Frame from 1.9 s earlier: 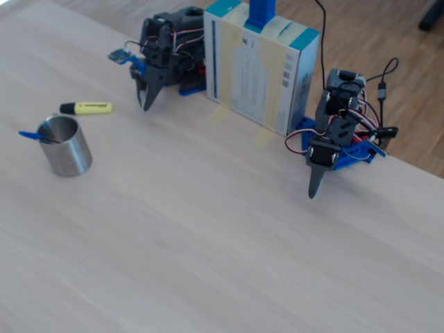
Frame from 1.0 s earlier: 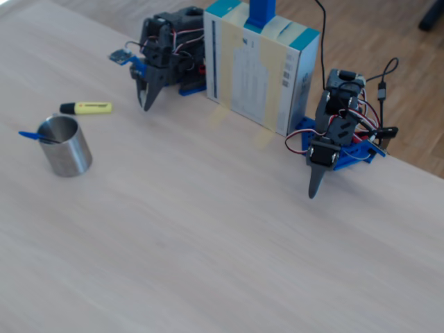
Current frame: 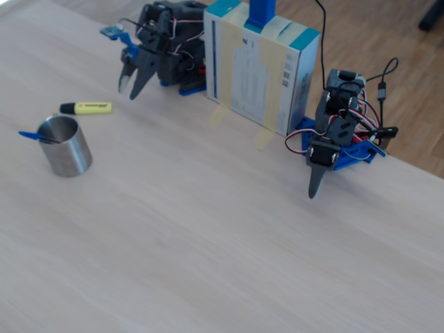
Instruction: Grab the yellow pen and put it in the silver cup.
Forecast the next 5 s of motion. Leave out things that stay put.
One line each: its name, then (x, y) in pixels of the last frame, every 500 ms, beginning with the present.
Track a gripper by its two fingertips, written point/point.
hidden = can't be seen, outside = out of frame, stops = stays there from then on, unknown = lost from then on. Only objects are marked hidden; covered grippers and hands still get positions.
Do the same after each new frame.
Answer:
gripper: (124, 102)/(124, 101) (107, 80)/(111, 80) (79, 63)/(87, 64) (58, 61)/(70, 60) (51, 80)/(64, 76) (57, 96)/(69, 90) (62, 109)/(74, 102) (72, 118)/(84, 109) (79, 123)/(91, 115) (79, 125)/(90, 116) (77, 124)/(86, 118)

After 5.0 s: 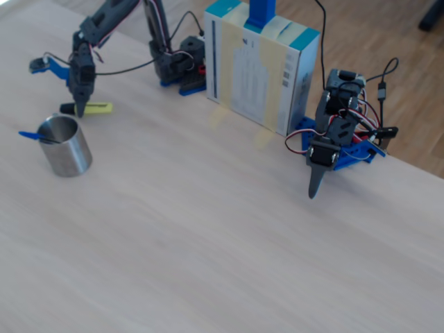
yellow highlighter pen: (86, 108) (87, 109) (87, 110) (89, 110) (92, 110) (84, 107) (77, 101) (70, 90) (67, 84) (63, 78) (55, 71)
gripper: (77, 124)/(86, 118) (77, 124)/(84, 119) (77, 124)/(82, 120) (78, 122)/(83, 118) (77, 121)/(82, 118) (69, 117)/(74, 114) (60, 109)/(65, 107) (53, 98)/(57, 97) (48, 86)/(52, 86) (50, 81)/(53, 82) (39, 70)/(40, 73)

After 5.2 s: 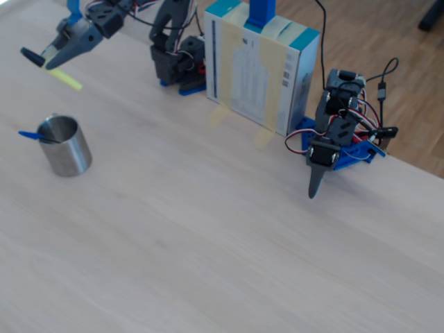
yellow highlighter pen: (51, 69) (48, 69) (49, 70) (50, 72) (51, 74) (53, 89) (56, 101) (54, 100) (47, 105) (40, 111) (37, 110)
gripper: (37, 65)/(37, 68) (35, 59)/(33, 64) (37, 55)/(34, 62) (35, 56)/(31, 62) (43, 64)/(39, 69) (48, 84)/(44, 89) (49, 96)/(45, 101) (48, 93)/(44, 98) (42, 100)/(38, 104) (33, 106)/(29, 110) (29, 105)/(25, 109)

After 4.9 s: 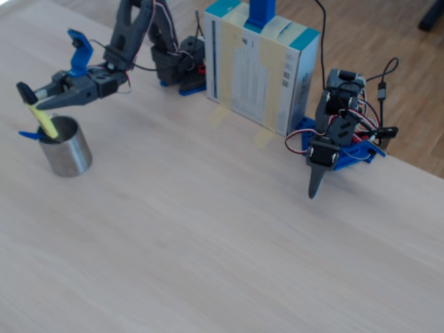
yellow highlighter pen: (37, 110) (37, 110) (43, 123) (44, 124) (45, 124) (46, 125) (47, 125) (48, 127) (51, 134) stops
gripper: (29, 105)/(25, 109) (28, 106)/(25, 110) (32, 123)/(30, 125) (31, 123)/(30, 125) (33, 124)/(32, 126) (37, 129)/(37, 130) (37, 128)/(37, 130) (37, 129)/(36, 131) (39, 130)/(36, 133) (41, 133)/(39, 136) (43, 134)/(42, 137)

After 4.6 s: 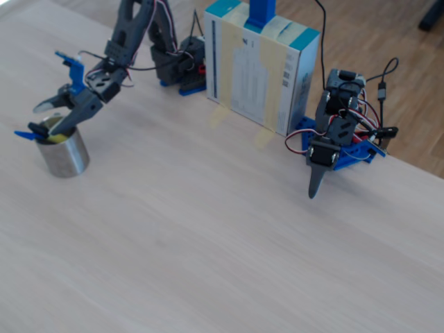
gripper: (43, 134)/(41, 137) (43, 134)/(42, 137) (42, 123)/(38, 129) (53, 111)/(46, 119) (64, 100)/(56, 109) (76, 93)/(68, 103) (86, 96)/(80, 106) (86, 92)/(81, 101) (91, 96)/(89, 102) (100, 100)/(100, 103) (114, 109)/(114, 108)

